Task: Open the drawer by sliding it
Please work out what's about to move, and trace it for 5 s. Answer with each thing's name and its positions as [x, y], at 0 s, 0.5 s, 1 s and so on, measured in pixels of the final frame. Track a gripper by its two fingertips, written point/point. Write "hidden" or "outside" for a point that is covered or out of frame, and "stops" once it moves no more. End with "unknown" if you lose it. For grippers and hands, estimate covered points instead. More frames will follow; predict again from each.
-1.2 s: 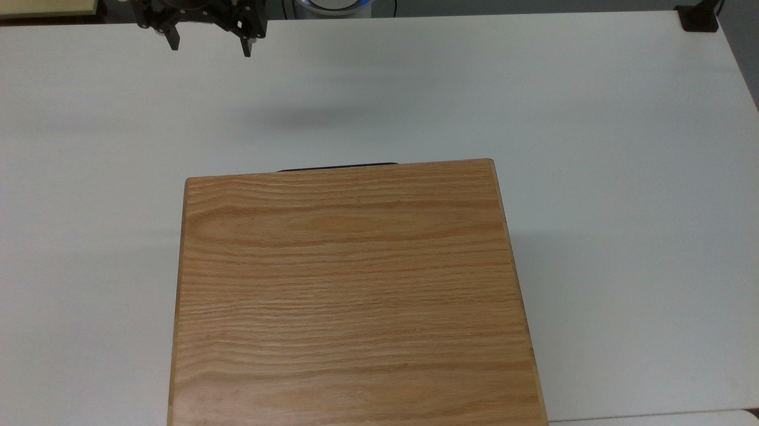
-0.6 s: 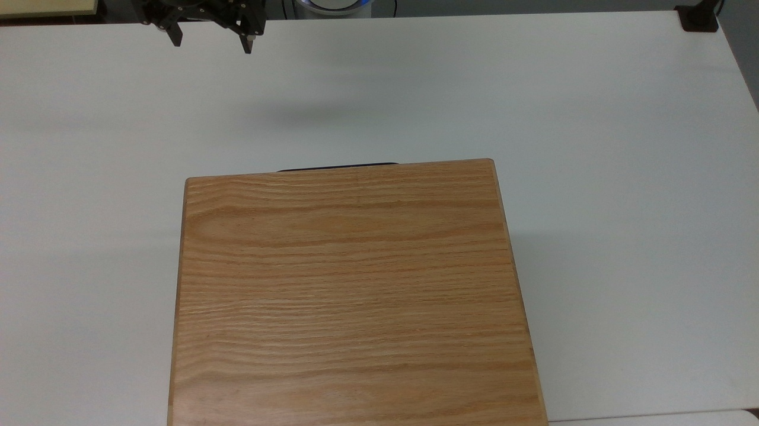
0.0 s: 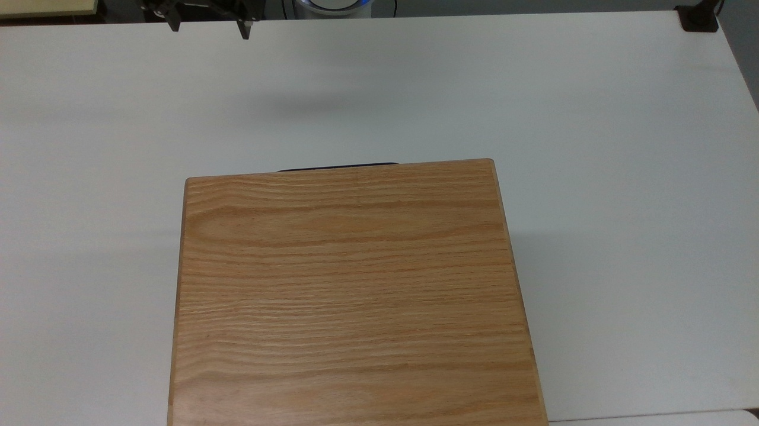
wooden drawer with black handle: [344, 259] [344, 259] [344, 259] [344, 259] [344, 259] [344, 259] [344, 259] [344, 259] [344, 258] [343, 247] [341, 212]
gripper: [184, 32]/[247, 39] [188, 21]/[251, 27] [193, 22]/[255, 28] [192, 22]/[254, 28] [216, 42]/[278, 52] [241, 87]/[281, 118] [301, 149]/[305, 172] [322, 164]/[326, 183] [329, 170]/[335, 186] [336, 179]/[338, 184] [335, 144]/[337, 148]

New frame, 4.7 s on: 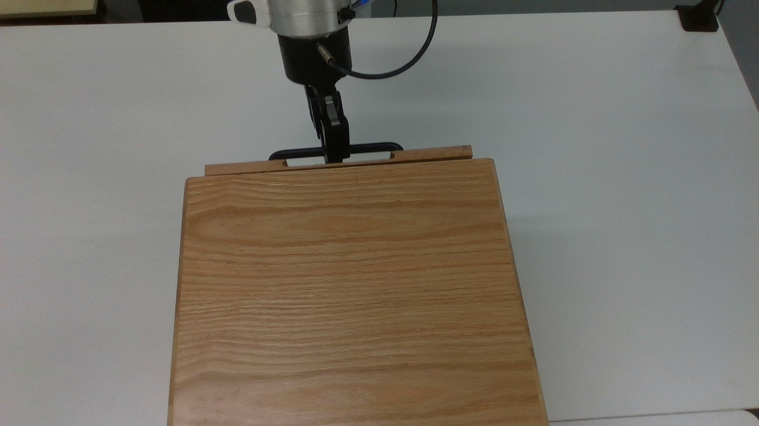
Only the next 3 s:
wooden drawer with black handle: [343, 239] [340, 186] [337, 134] [336, 120] stops
gripper: [336, 169]/[337, 173] [332, 115]/[335, 119] [328, 53]/[331, 56] [323, 22]/[333, 31] outside outside [240, 24]/[305, 25]

